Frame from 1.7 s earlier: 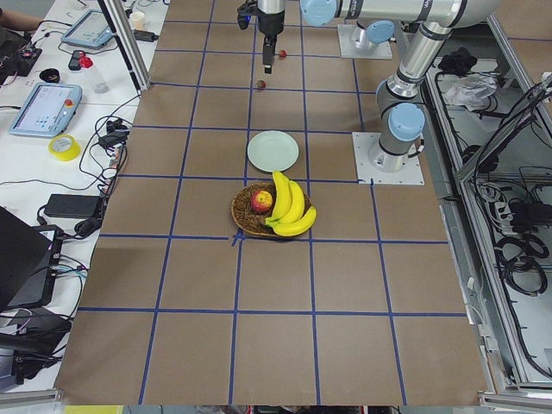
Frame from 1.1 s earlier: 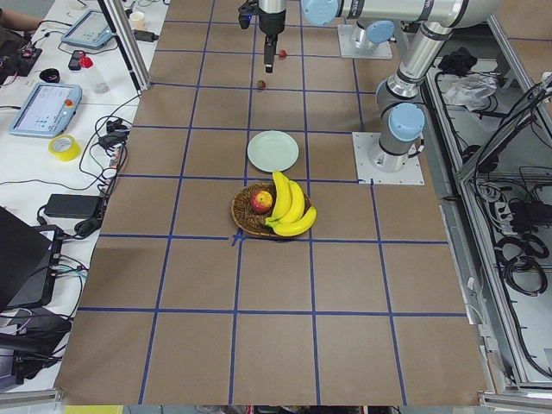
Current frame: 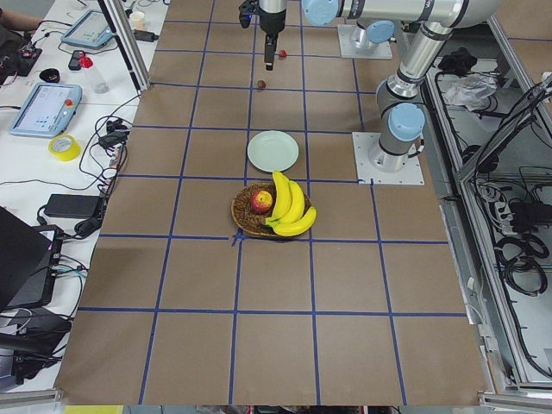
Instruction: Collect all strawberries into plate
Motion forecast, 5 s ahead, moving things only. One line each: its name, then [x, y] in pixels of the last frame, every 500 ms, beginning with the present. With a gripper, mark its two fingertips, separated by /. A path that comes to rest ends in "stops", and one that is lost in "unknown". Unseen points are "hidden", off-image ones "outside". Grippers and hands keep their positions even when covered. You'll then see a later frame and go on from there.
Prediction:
robot's right gripper: outside outside outside outside outside outside [243, 35]/[248, 24] [246, 73]/[253, 61] [257, 91]/[262, 80] [259, 92]/[263, 85] [259, 90]/[261, 86]

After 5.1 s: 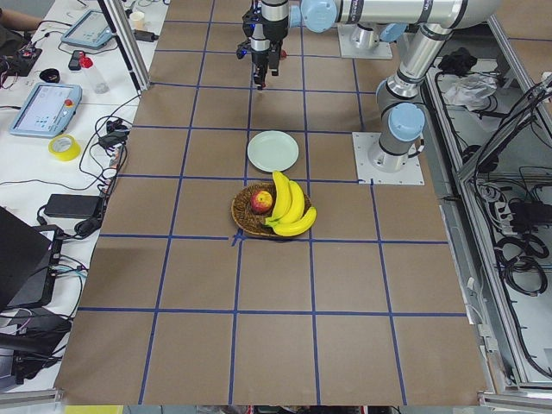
red strawberry: [261, 85] [265, 93] [269, 102] [272, 111] stops
robot's right gripper: [260, 91]/[262, 87] [266, 106]/[269, 102] [269, 113]/[272, 108] [266, 104]/[271, 92] [260, 76]/[263, 65] [266, 66]/[265, 54] [271, 66]/[270, 55] [271, 69]/[273, 58] [271, 67]/[272, 61] [268, 66]/[270, 62] [271, 86]/[273, 83]

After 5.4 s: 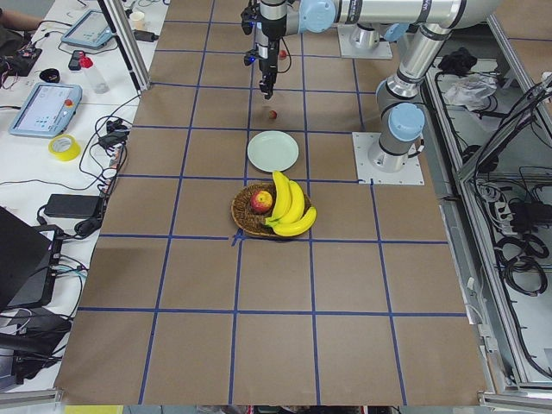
red strawberry: [282, 53] [282, 53] [282, 53] [282, 53] [282, 53] [282, 53] [282, 53] [279, 58] [275, 69] [273, 82] [271, 94]
robot's left gripper: [274, 72]/[276, 53] [275, 73]/[277, 54] [276, 75]/[277, 56] [275, 75]/[277, 55] [275, 77]/[277, 58] [276, 81]/[278, 64] [278, 80]/[279, 63] [270, 82]/[270, 65] stops
robot's right gripper: [267, 100]/[270, 96] [266, 104]/[270, 99] [264, 96]/[268, 87] [265, 62]/[268, 53] [277, 55]/[279, 46] [281, 58]/[283, 50] [281, 60]/[283, 54] [278, 59]/[280, 56] [271, 79]/[273, 75] [268, 98]/[271, 95] [265, 91]/[271, 81]

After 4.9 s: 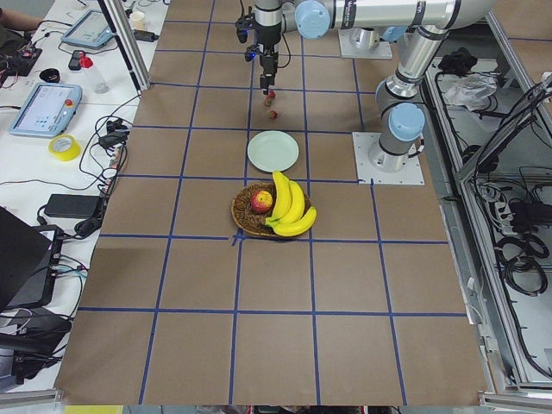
robot's left gripper: [269, 81]/[269, 64] [271, 81]/[271, 64] [268, 88]/[266, 70] [272, 100]/[266, 82] [276, 110]/[267, 95] [278, 115]/[269, 101] [279, 119]/[271, 106] [278, 121]/[272, 110] [269, 116]/[266, 111] [263, 116]/[261, 112] [271, 136]/[269, 132]
robot's right gripper: [265, 94]/[271, 85] [263, 58]/[268, 46] [259, 15]/[261, 3] outside outside outside outside outside outside stops

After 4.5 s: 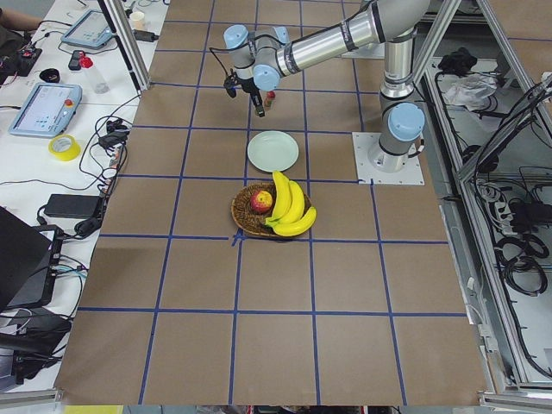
robot's left gripper: [263, 117]/[261, 112] [271, 137]/[269, 133] [273, 151]/[271, 145] [268, 148]/[265, 134] [261, 126]/[258, 112] [264, 113]/[258, 98] [269, 107]/[260, 93] [270, 105]/[258, 92] [273, 108]/[261, 96] [275, 110]/[263, 99] [277, 108]/[266, 99]

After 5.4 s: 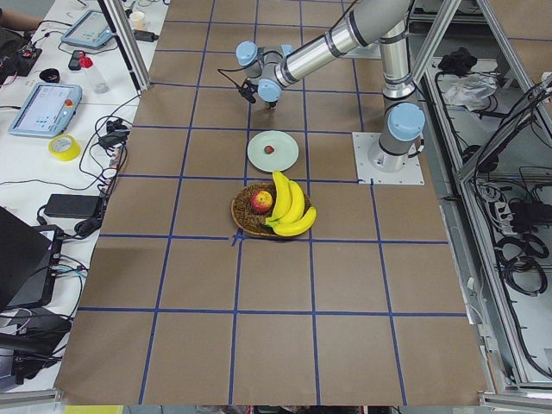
red strawberry: [269, 103] [266, 107] [263, 111] [264, 124] [268, 140] [269, 151] [270, 158] [271, 164] stops
robot's left gripper: [275, 107]/[269, 102] [269, 108]/[265, 105] [266, 114]/[263, 110] [273, 130]/[270, 126] [274, 144]/[272, 139] [273, 152]/[272, 147] [274, 154]/[271, 144] [272, 133]/[266, 118] [265, 106]/[258, 91] [268, 100]/[262, 84] [270, 101]/[265, 86]

